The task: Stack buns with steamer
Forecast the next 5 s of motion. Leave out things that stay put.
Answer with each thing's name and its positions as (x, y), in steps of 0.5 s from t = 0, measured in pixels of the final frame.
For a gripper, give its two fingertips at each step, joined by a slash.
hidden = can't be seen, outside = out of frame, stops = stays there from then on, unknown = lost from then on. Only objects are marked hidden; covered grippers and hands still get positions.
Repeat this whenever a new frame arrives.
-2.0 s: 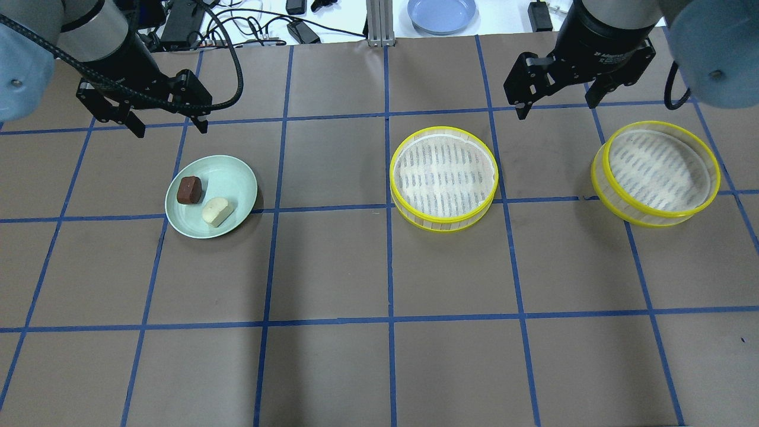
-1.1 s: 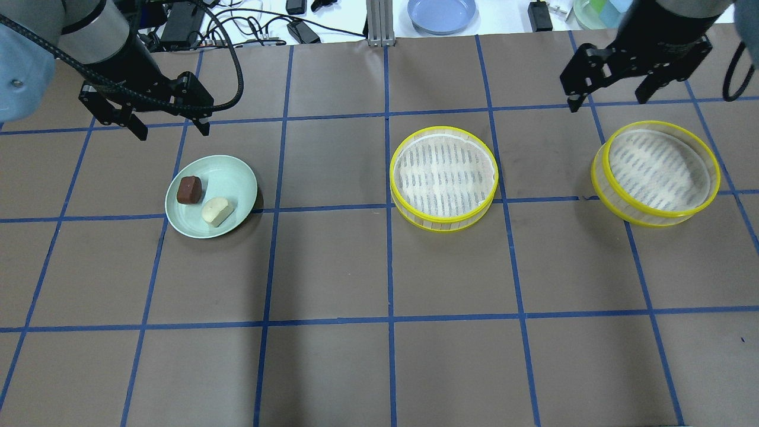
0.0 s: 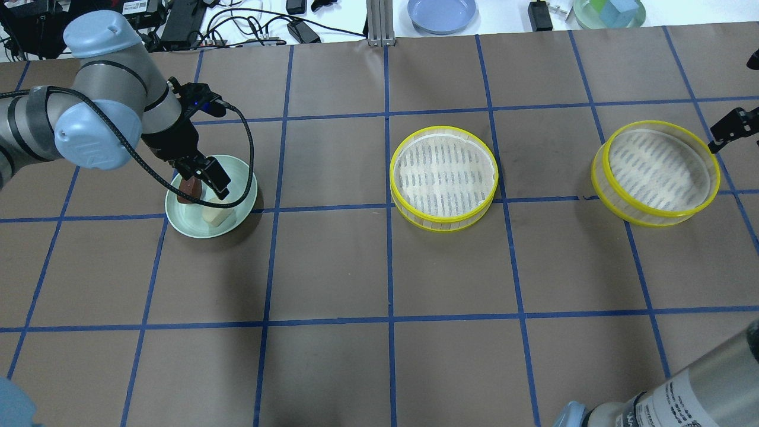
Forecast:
white bun: (217, 211) (217, 211) (217, 211) (217, 213) (215, 206) (289, 177) (353, 166) (404, 165) (405, 173) (406, 176) (408, 179)
yellow-rimmed steamer basket: (655, 173) (655, 173) (657, 174) (664, 171) (667, 164) (663, 160) (650, 154) (634, 147) (620, 144) (602, 148) (590, 151)
robot's left gripper: (192, 178)/(224, 196) (201, 188)/(231, 205) (206, 201)/(232, 217) (217, 212)/(231, 220) (223, 194)/(228, 196) (290, 169)/(293, 168) (368, 156)/(372, 154) (405, 165)/(409, 164) (408, 177)/(419, 172) (399, 177)/(428, 160) (401, 170)/(436, 146)
robot's right gripper: (713, 150)/(758, 147) (697, 165)/(734, 162) (702, 170)/(714, 169) (715, 165)/(718, 165) (720, 156)/(724, 156) (716, 154)/(720, 154) (706, 151)/(710, 151) (688, 146)/(692, 146) (671, 143)/(675, 143) (657, 147)/(661, 147) (646, 152)/(651, 153)

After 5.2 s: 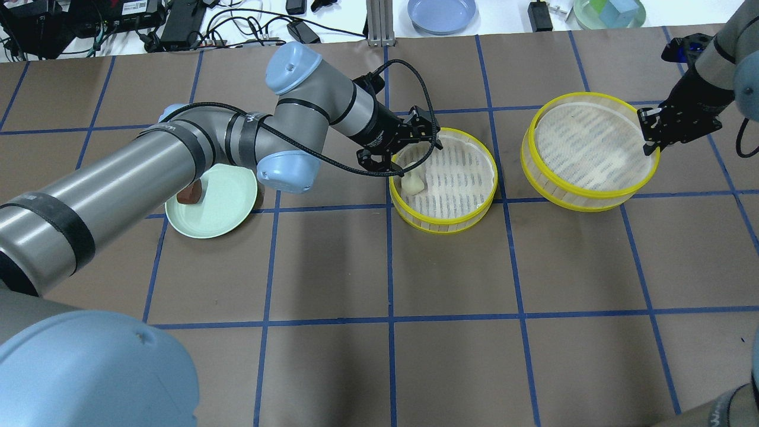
brown bun: (189, 190) (189, 190) (189, 190) (189, 190) (189, 190) (196, 181) (206, 169) (216, 158) (283, 147) (370, 135) (417, 143)
yellow-rimmed steamer basket: (589, 152) (565, 147) (494, 143) (472, 151) (450, 159) (447, 163) (447, 166) stops
robot's left gripper: (405, 172)/(440, 147) (372, 160)/(408, 136) (257, 150)/(299, 140) (170, 160)/(209, 167) (162, 179)/(198, 188) (166, 192)/(201, 200) (181, 200)/(200, 203) (205, 173)/(212, 173) (284, 141)/(289, 139) (376, 136)/(381, 134) (428, 160)/(434, 156)
robot's right gripper: (646, 153)/(650, 153) (625, 148)/(630, 149) (542, 150)/(546, 151) (503, 162)/(507, 163) (500, 166)/(504, 166) (500, 180)/(504, 181) (498, 175)/(511, 177) (499, 106)/(546, 115) (551, 74)/(614, 80) (544, 74)/(607, 80) (539, 80)/(602, 85)

